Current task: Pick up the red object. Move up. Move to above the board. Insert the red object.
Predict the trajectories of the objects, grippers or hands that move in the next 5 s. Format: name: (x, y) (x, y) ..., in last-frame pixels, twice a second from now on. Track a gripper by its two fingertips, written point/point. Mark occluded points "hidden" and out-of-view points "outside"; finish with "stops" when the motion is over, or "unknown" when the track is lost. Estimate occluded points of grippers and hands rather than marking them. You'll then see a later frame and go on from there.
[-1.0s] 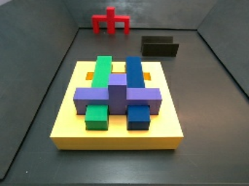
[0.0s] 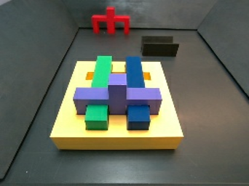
red three-pronged block: (111, 21) (111, 21) (111, 21) (111, 20) (110, 19) (110, 15) (110, 9) (109, 3) (109, 0) hidden hidden
robot gripper: outside outside outside (100, 13)/(120, 14) (103, 11)/(117, 12) (105, 10)/(115, 11) outside outside outside outside outside

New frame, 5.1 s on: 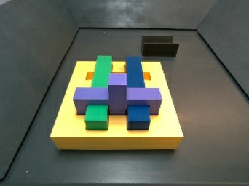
red three-pronged block: hidden hidden (120, 3) (126, 18) (122, 38) (120, 44) (119, 48) (119, 51) (118, 55) (118, 56) (118, 57)
robot gripper: outside outside outside (118, 7)/(139, 8) (110, 27)/(131, 26) (108, 35)/(129, 34) (108, 38)/(128, 37) (108, 42)/(127, 41) (108, 45)/(127, 45) (108, 47)/(127, 46) (108, 48)/(127, 48)

